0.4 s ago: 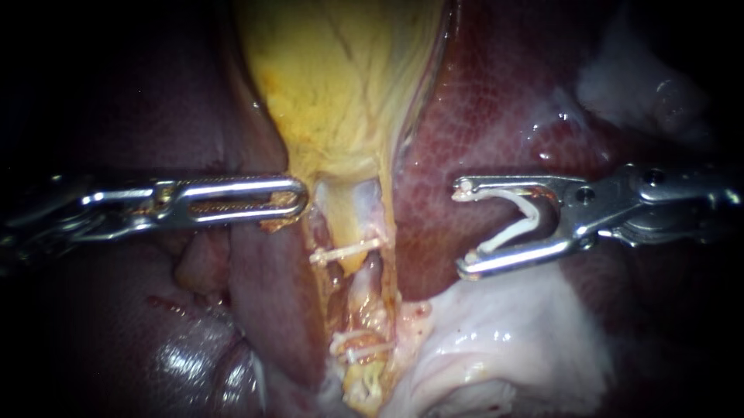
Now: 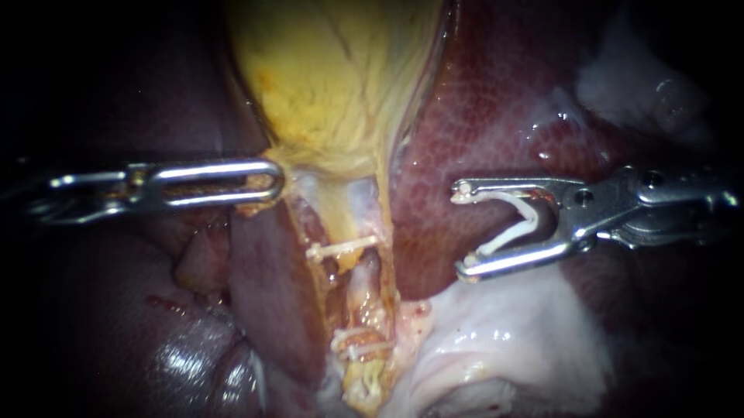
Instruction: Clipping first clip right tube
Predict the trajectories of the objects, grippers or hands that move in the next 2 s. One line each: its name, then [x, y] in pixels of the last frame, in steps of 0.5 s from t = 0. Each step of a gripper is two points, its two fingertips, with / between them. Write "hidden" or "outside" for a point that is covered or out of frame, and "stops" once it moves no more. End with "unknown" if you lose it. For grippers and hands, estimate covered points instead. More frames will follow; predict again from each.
white surgical clip: [500, 222] [446, 261] [395, 265] [380, 311] [382, 319]
yellow gallbladder: [335, 88] [319, 84] stops
left gripper: [282, 178]/[280, 187] [230, 149]/[228, 159] [230, 152]/[228, 161] stops
right gripper: [452, 189]/[458, 273] [406, 233]/[409, 303] [365, 240]/[362, 297] [362, 287]/[352, 347] [356, 309]/[349, 341]

